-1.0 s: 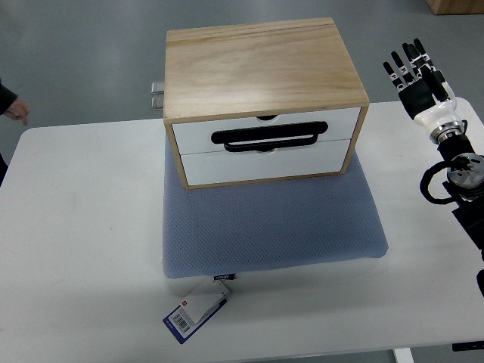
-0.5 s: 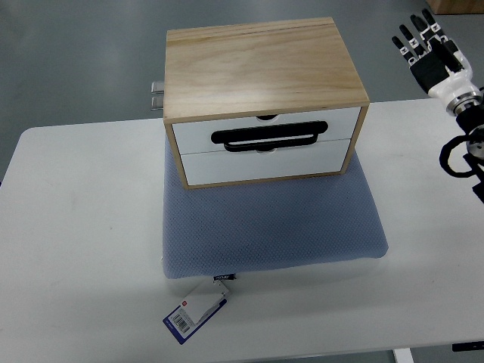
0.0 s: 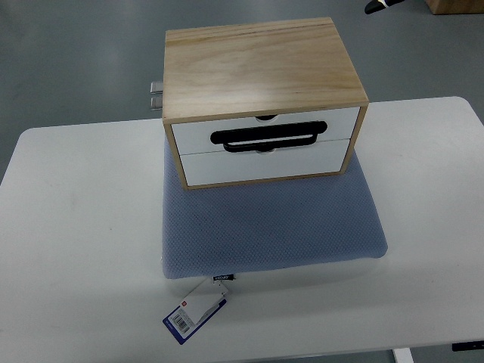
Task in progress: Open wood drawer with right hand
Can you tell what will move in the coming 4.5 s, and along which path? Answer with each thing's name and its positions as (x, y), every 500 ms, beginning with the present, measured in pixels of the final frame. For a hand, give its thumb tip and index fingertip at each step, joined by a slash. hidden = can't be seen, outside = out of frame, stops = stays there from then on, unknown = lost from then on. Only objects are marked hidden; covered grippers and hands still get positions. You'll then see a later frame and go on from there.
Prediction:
wooden drawer with white front and black handle: (267, 131) (267, 131) (267, 131) (267, 131) (268, 137) (271, 151) (272, 159) stops
right black and white robot hand: (367, 11)/(333, 0) (311, 116)/(257, 65) (262, 159)/(224, 111) (260, 180)/(229, 132) (289, 192)/(256, 146) (302, 217)/(259, 178) (296, 200)/(243, 159) (284, 151)/(223, 102) outside outside

